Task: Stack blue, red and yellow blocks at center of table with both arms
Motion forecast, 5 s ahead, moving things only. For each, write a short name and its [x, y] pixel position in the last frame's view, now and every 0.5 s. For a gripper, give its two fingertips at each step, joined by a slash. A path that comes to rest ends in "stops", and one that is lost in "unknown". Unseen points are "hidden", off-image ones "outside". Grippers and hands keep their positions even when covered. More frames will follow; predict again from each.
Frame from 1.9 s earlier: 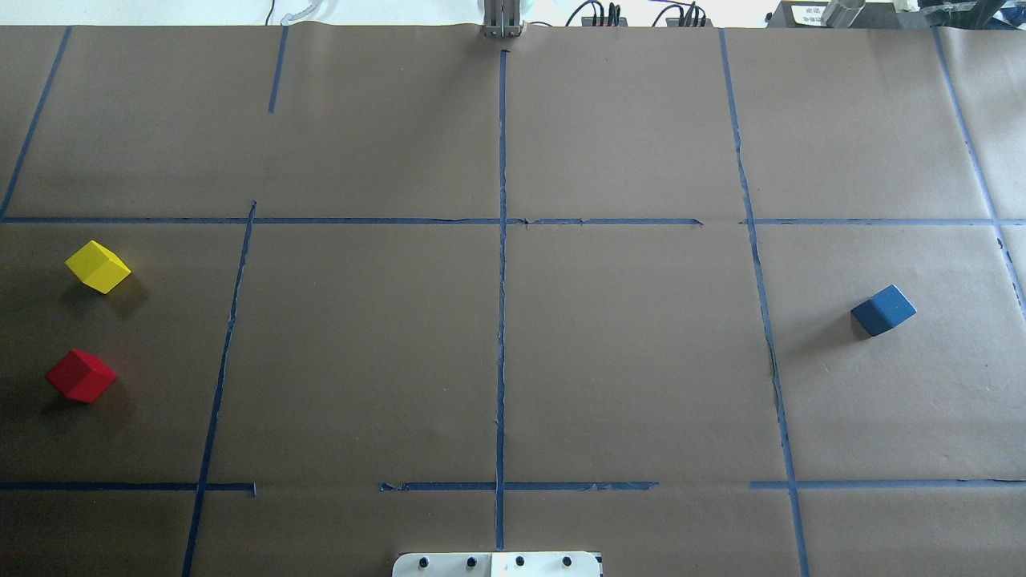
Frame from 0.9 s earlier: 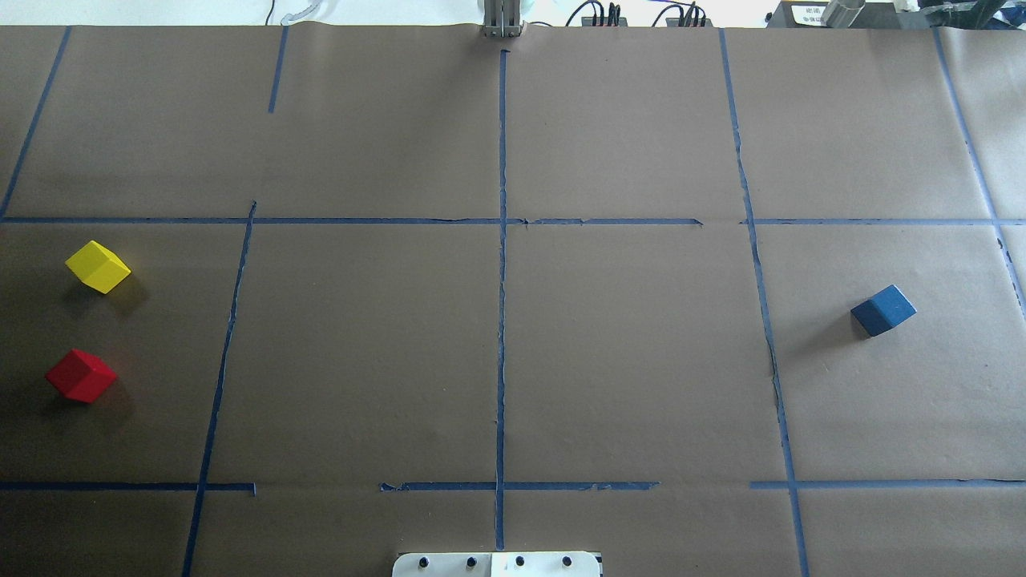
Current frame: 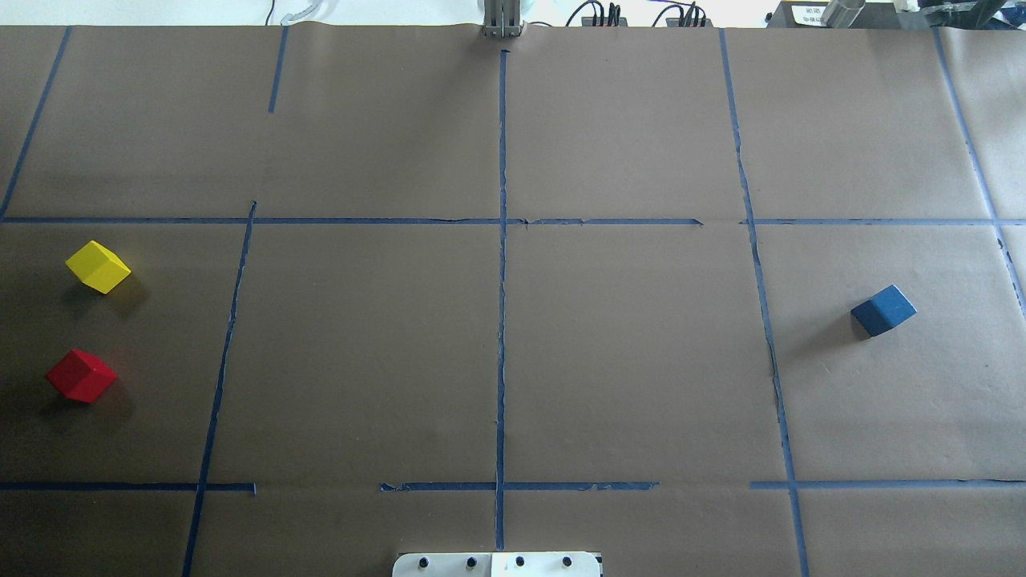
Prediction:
blue block: [883, 311] [883, 311] [883, 311] [883, 311] [883, 311] [857, 297] [750, 273] [613, 257] [537, 260] [506, 275] [499, 284]
robot's right gripper: outside [926, 280]/[978, 262] [876, 305]/[924, 282] [871, 316]/[918, 293] [865, 312]/[904, 293] [853, 304]/[881, 290] [740, 263]/[772, 260] [585, 248]/[618, 252] [514, 251]/[547, 256] [490, 267]/[523, 271] [483, 273]/[524, 276]

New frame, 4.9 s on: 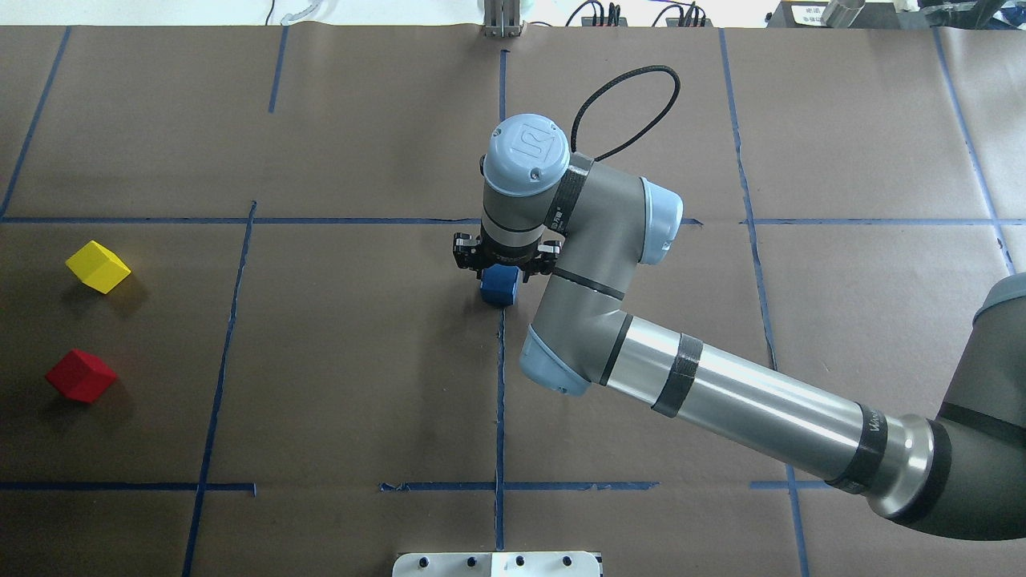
red block: [80, 375] [80, 375] [80, 375] [81, 375] [83, 375] [84, 375] [86, 374] [99, 367] [139, 352] [259, 326] [378, 301]
robot's left gripper: outside outside outside [0, 288]/[37, 325] [37, 338]/[75, 372] [52, 352]/[91, 386] [62, 362]/[99, 397] [77, 370]/[99, 391] [117, 343]/[142, 362] [269, 279]/[302, 291] [401, 279]/[439, 285]
robot's right gripper: [484, 273]/[522, 276] [475, 257]/[535, 260] [553, 230]/[618, 237] [647, 235]/[713, 243] [657, 234]/[723, 242] [658, 232]/[724, 240] [663, 230]/[729, 238] [669, 233]/[735, 241] [691, 242]/[757, 249] [751, 243]/[818, 248] [792, 250]/[858, 254]

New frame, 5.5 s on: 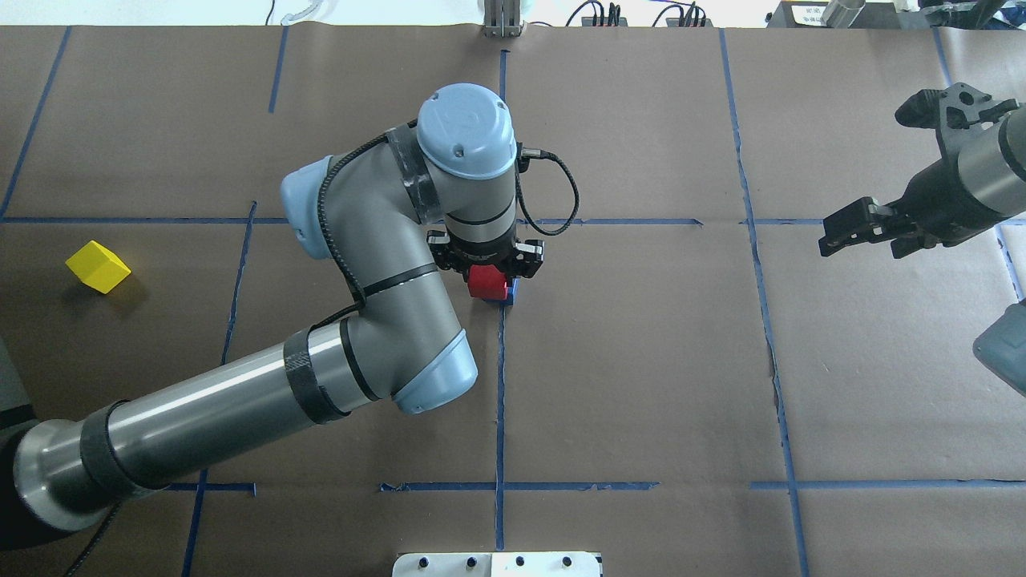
robot's left gripper: [472, 277]/[509, 282] [482, 275]/[518, 282] [487, 272]/[522, 278] [483, 272]/[518, 278] [483, 272]/[519, 278] [482, 270]/[523, 276] [474, 235]/[536, 244] [381, 202]/[443, 214] [217, 172]/[270, 200] [83, 202]/[127, 237] [49, 235]/[93, 269]
robot's right gripper: [823, 249]/[889, 251] [822, 247]/[888, 248] [819, 247]/[886, 248] [818, 247]/[885, 248] [817, 246]/[884, 247] [817, 246]/[884, 247] [818, 247]/[884, 247] [825, 246]/[891, 246] [850, 247]/[917, 246] stops

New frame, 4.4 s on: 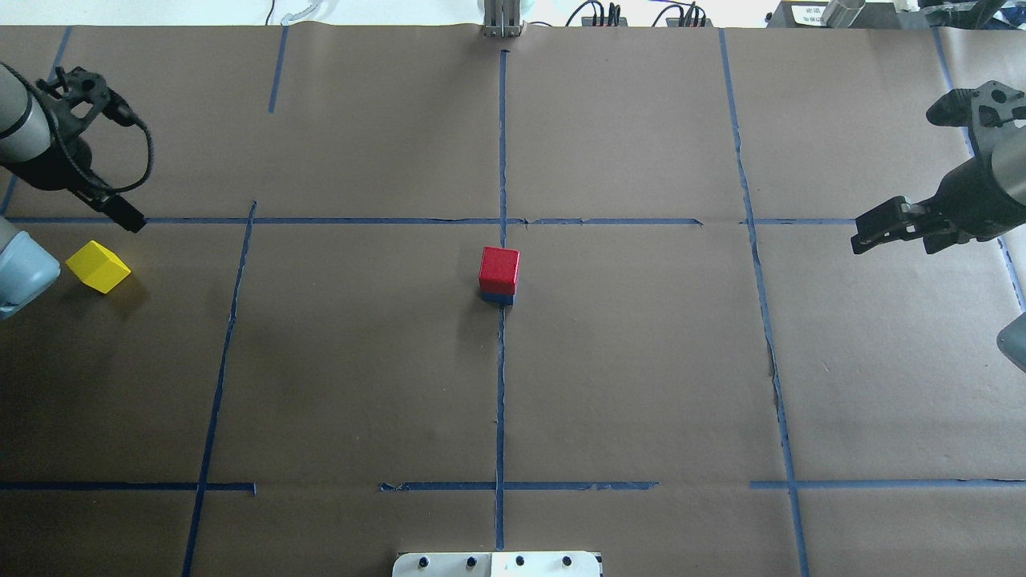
yellow block: [98, 266] [98, 266] [98, 266] [98, 266] [100, 266] [104, 269] [163, 248] [278, 219] [427, 242] [507, 272] [505, 270]
robot's left gripper: [96, 193]/[141, 228] [50, 233]/[93, 268] [60, 236]/[102, 269] [73, 242]/[112, 273] [79, 252]/[115, 283] [89, 262]/[124, 293] [124, 261]/[144, 279] [271, 219]/[298, 228] [424, 241]/[459, 244] [493, 272]/[531, 277] [490, 270]/[528, 275]
robot's right gripper: [856, 248]/[923, 247] [854, 248]/[921, 247] [852, 247]/[918, 246] [850, 246]/[917, 245] [850, 245]/[916, 245] [850, 245]/[916, 245] [850, 245]/[916, 245] [873, 234]/[941, 235] [933, 211]/[1002, 214] [969, 203]/outside [969, 207]/outside

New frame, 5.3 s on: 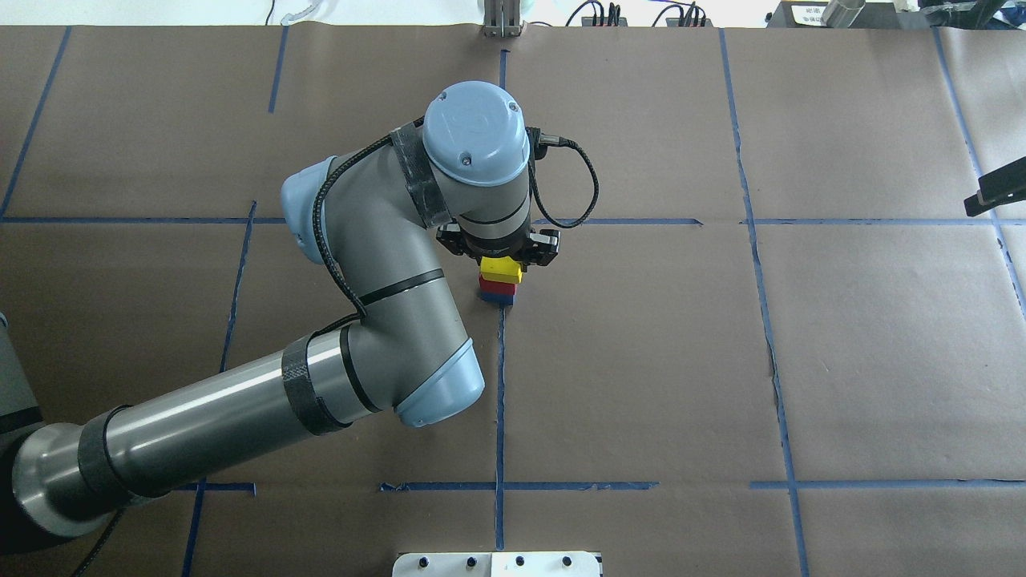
robot's left gripper: [486, 262]/[524, 267] [484, 258]/[522, 263] [485, 257]/[523, 262] [484, 258]/[521, 263] [477, 256]/[527, 263] [465, 235]/[531, 242] [351, 189]/[421, 191] [122, 172]/[186, 188] outside outside outside
robot's right gripper: [970, 209]/outside [969, 210]/outside [969, 210]/outside [968, 211]/outside [966, 211]/outside [966, 211]/outside [966, 211]/outside [1009, 200]/outside outside outside outside

